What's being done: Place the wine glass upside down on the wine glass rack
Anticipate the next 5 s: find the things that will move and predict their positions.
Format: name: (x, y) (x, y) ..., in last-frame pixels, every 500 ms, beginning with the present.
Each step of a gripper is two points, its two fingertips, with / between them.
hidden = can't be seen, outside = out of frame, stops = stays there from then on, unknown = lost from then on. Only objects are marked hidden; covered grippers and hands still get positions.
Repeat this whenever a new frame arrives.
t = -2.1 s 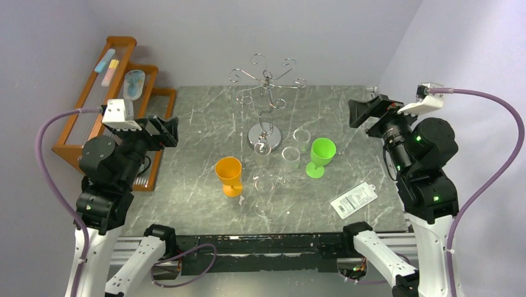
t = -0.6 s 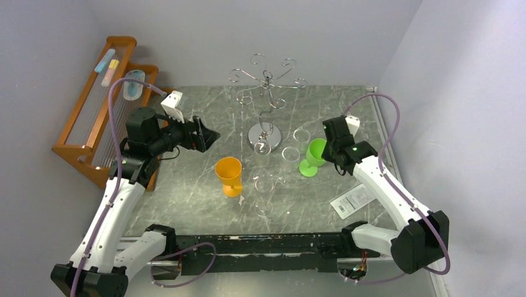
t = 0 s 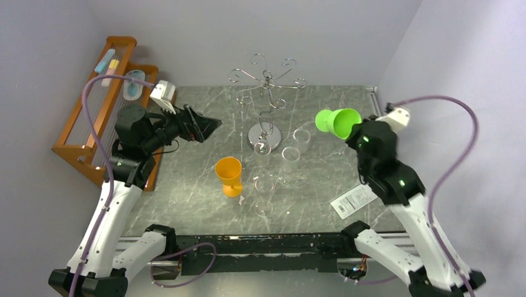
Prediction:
green wine glass: (339, 122) (338, 91) (313, 83) (293, 79) (284, 78) (286, 90) (288, 109) (289, 117) (295, 109) (325, 90) (328, 68)
robot's left gripper: (203, 116)/(220, 121) (218, 96)/(226, 95) (269, 77)/(270, 74) (269, 64)/(267, 60) (268, 60)/(268, 59) (260, 65)/(260, 65) (284, 91)/(284, 92) (291, 114)/(291, 114) (284, 105)/(289, 128) (255, 99)/(269, 124) (216, 110)/(239, 122)
robot's right gripper: (356, 125)/(356, 125) (362, 95)/(362, 95) (315, 73)/(315, 73) (310, 74)/(310, 74) (304, 84)/(304, 84) (312, 126)/(327, 111) (312, 117)/(319, 113) (291, 100)/(292, 104) (301, 100)/(301, 100) (333, 83)/(333, 83) (326, 57)/(326, 57)

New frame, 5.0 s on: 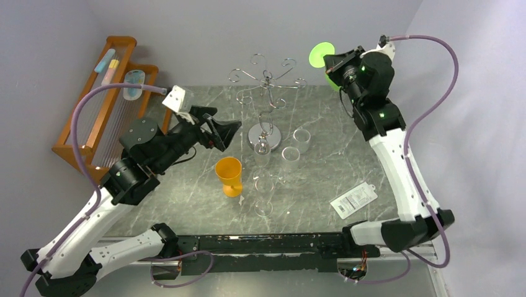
green wine glass: (329, 68) (306, 74) (298, 68) (288, 66) (280, 68) (285, 72) (294, 69) (294, 74) (290, 80) (286, 79) (286, 80)
robot's left gripper: (218, 109)/(240, 122) (218, 117)/(240, 126) (219, 119)/(241, 128) (219, 120)/(241, 128) (217, 122)/(239, 129) (213, 122)/(235, 129) (212, 123)/(234, 129) (212, 124)/(234, 130) (212, 125)/(234, 131) (208, 132)/(231, 138) (205, 162)/(227, 163)
robot's right gripper: (326, 57)/(326, 57) (302, 64)/(302, 64) (296, 56)/(296, 56) (286, 53)/(286, 54) (281, 60)/(281, 60) (284, 62)/(285, 62) (294, 59)/(294, 60) (292, 58)/(293, 59) (289, 52)/(295, 58) (294, 56)/(304, 64) (318, 97)/(330, 104)

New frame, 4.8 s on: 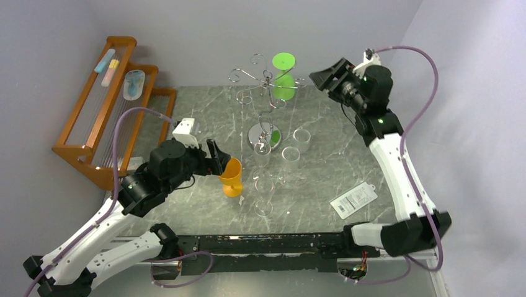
orange wine glass: (230, 176) (230, 176) (231, 177) (222, 162) (199, 130) (186, 119) (188, 115) (191, 117) (193, 120) (199, 121) (215, 115)
robot's left gripper: (207, 153)/(229, 156) (204, 171)/(225, 169) (210, 174)/(220, 172) (211, 168)/(211, 168) (182, 127)/(182, 127) (165, 118)/(165, 118) (165, 114)/(166, 114) (165, 116)/(165, 116) (169, 117)/(169, 117) (170, 121)/(178, 124) (182, 134)/(202, 151)
robot's right gripper: (311, 75)/(323, 83) (315, 130)/(326, 137) (316, 129)/(326, 135) (323, 123)/(331, 129) (277, 124)/(286, 130) (227, 119)/(232, 126) (211, 110)/(213, 119) (209, 110)/(209, 113) (208, 101)/(207, 108) (205, 102)/(205, 103) (228, 91)/(228, 91)

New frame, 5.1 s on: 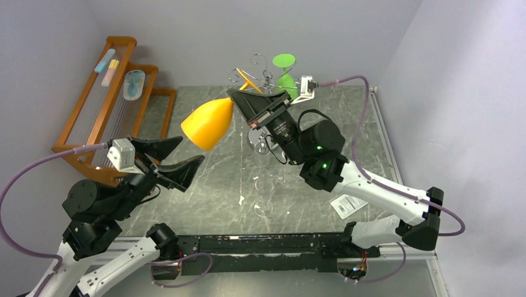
orange wine glass: (216, 115) (231, 119) (239, 122) (232, 125) (228, 115) (224, 105) (221, 96) (229, 94) (237, 91) (240, 89) (235, 82)
robot's left gripper: (183, 136)/(203, 154) (194, 137)/(204, 162) (233, 117)/(237, 123) (217, 115)/(219, 113) (223, 118)/(223, 118) (207, 108)/(207, 108) (227, 87)/(227, 87) (224, 77)/(224, 77) (239, 80)/(239, 80) (244, 77)/(244, 77) (237, 70)/(237, 70)
robot's right gripper: (230, 90)/(230, 90) (238, 100)/(239, 99) (237, 110)/(237, 110) (225, 117)/(226, 116) (221, 120)/(222, 119) (233, 141)/(247, 120) (254, 145)/(268, 125) (251, 144)/(265, 128) (256, 147)/(269, 130) (272, 152)/(282, 134) (279, 158)/(288, 139)

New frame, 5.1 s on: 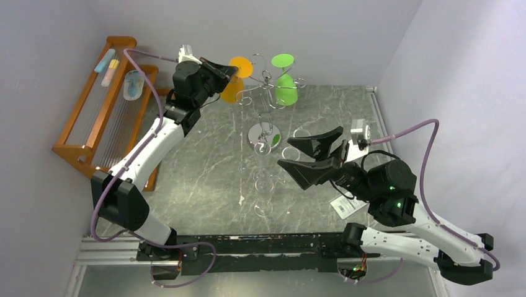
orange wine glass: (235, 81) (228, 82) (226, 91) (238, 92) (232, 94) (234, 94) stops
clear champagne flute: (262, 160) (262, 160) (262, 160) (262, 160) (262, 160) (262, 160) (262, 160) (257, 162) (252, 165) (236, 159) (222, 154)
robot's left gripper: (236, 69)/(236, 69) (229, 69)/(229, 69) (228, 75)/(228, 74) (224, 88)/(233, 78) (190, 107)/(205, 100) (186, 144)/(202, 138) (188, 158)/(203, 150) (189, 159)/(204, 151) (192, 162)/(207, 152) (202, 172)/(211, 156) (206, 167)/(209, 151)
robot's right gripper: (279, 159)/(288, 139) (278, 160)/(287, 140) (273, 157)/(283, 139) (271, 154)/(282, 139) (263, 157)/(279, 148) (250, 164)/(264, 159) (242, 153)/(257, 148) (244, 152)/(254, 149) (248, 152)/(249, 152) (237, 150)/(237, 150) (228, 150)/(228, 150)

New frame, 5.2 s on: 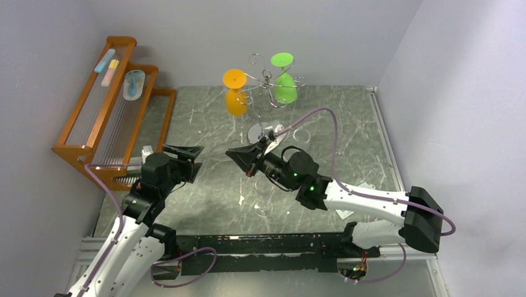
clear champagne flute: (218, 153) (213, 151) (209, 150) (206, 149) (206, 150) (206, 151) (206, 151) (206, 151) (204, 151) (203, 154) (202, 155)
robot's left gripper: (199, 162)/(201, 147) (192, 151)/(192, 144) (184, 151)/(184, 138) (189, 157)/(190, 143) (189, 154)/(189, 142) (190, 156)/(188, 139) (190, 153)/(189, 141) (192, 152)/(188, 134) (192, 150)/(190, 137) (188, 139)/(188, 138) (179, 132)/(179, 132)
robot's right gripper: (227, 150)/(228, 150) (231, 154)/(231, 154) (231, 150)/(231, 150) (226, 147)/(226, 147) (226, 151)/(226, 150) (227, 150)/(227, 150) (227, 150)/(227, 149) (225, 151)/(225, 151) (224, 151)/(225, 150) (224, 159)/(225, 157) (238, 161)/(247, 149)

